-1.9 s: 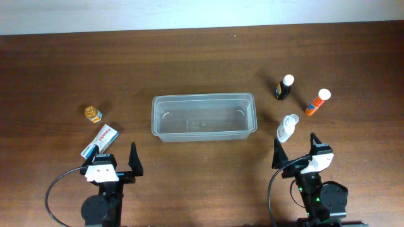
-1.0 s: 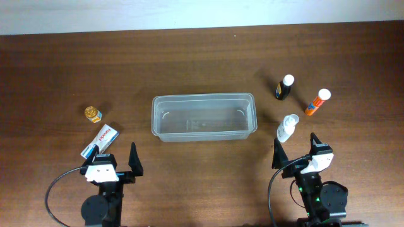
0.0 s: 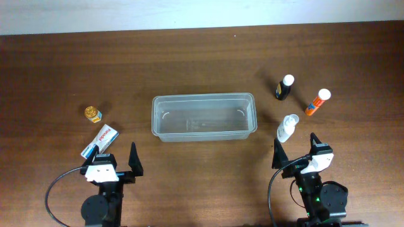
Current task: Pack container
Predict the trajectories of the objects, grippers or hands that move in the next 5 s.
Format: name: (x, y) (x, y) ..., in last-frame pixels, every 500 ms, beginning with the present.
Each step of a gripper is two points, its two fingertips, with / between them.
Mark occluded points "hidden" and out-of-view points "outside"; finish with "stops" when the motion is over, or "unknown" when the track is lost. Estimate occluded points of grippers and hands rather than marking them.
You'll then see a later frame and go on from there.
robot's right gripper: (277, 140)/(308, 136) (277, 140)/(308, 136) (277, 140)/(308, 136) (277, 139)/(308, 136) (277, 140)/(308, 135) (284, 121)/(317, 118) (297, 115)/(335, 113) (284, 108)/(319, 111) (275, 113)/(306, 117) (275, 122)/(304, 128) (280, 126)/(294, 129)

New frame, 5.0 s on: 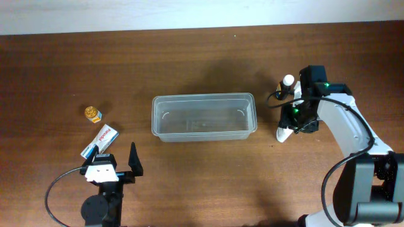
white bottle with clear cap: (287, 128) (287, 128) hidden hidden (244, 104) (241, 106) (238, 108) stops
robot's right gripper: (280, 126)/(294, 129) (284, 126)/(290, 127) (289, 118)/(296, 120) (252, 98)/(259, 97) (239, 104)/(246, 103) (233, 107)/(239, 106) (232, 108)/(239, 107) (231, 108)/(240, 107) (229, 98)/(243, 97) (256, 72)/(279, 74) (292, 64)/(314, 69)

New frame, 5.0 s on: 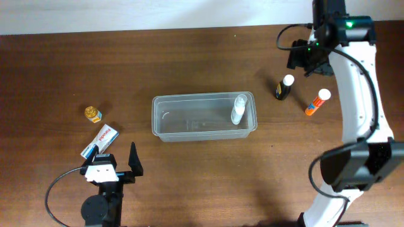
dark bottle with white cap: (284, 88) (284, 88) (284, 89) (285, 91) (284, 91) (270, 72) (242, 74) (226, 89) (225, 102) (225, 107) (226, 110)
robot's right gripper: (292, 64)/(314, 69) (277, 79)/(297, 82) (276, 85)/(291, 87) (280, 87)/(285, 87) (281, 91)/(286, 91) (276, 65)/(282, 66) (233, 71)/(239, 71) (219, 88)/(225, 87) (220, 103)/(226, 102) (219, 106)/(225, 105) (220, 108)/(226, 108)

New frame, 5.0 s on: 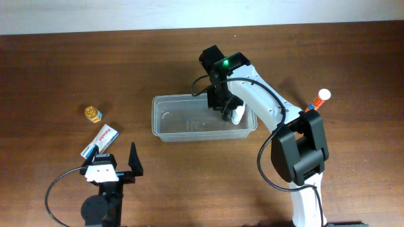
orange tube with white cap: (318, 102) (318, 102) (318, 102) (318, 102) (318, 102) (318, 102) (318, 102) (318, 102) (318, 102) (315, 99) (307, 92)
robot's right gripper: (220, 108)/(226, 108) (218, 108)/(228, 108) (220, 101)/(230, 100) (240, 70)/(260, 71) (309, 61)/(330, 69) (327, 92)/(347, 101) (313, 86)/(335, 92) (309, 90)/(330, 95) (306, 97)/(325, 101) (313, 99)/(318, 100) (310, 99)/(314, 100)

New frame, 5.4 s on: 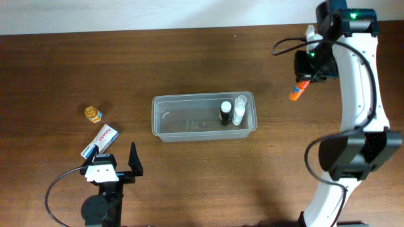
orange tube with white cap: (302, 86) (275, 90) (253, 103) (246, 113) (244, 119) (239, 118) stops
robot's right gripper: (298, 81)/(303, 81) (274, 82)/(279, 81) (248, 101)/(252, 100) (241, 108)/(245, 107) (239, 117)/(243, 116) (235, 120)/(239, 118) (234, 118)/(239, 116) (233, 120)/(242, 116) (232, 117)/(246, 112) (254, 79)/(288, 79) (329, 77)/(361, 94)

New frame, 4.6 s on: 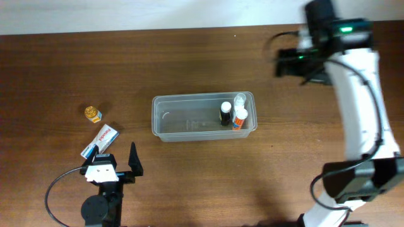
robot's left gripper: (98, 147)/(132, 144) (96, 147)/(129, 143) (104, 143)/(138, 144) (95, 126)/(132, 127) (92, 126)/(127, 125) (77, 116)/(114, 113) (75, 110)/(110, 107) (88, 130)/(120, 128) (91, 133)/(120, 131) (90, 141)/(118, 139) (89, 136)/(118, 136)
robot's right gripper: (276, 73)/(309, 79) (331, 79)/(363, 96) stops

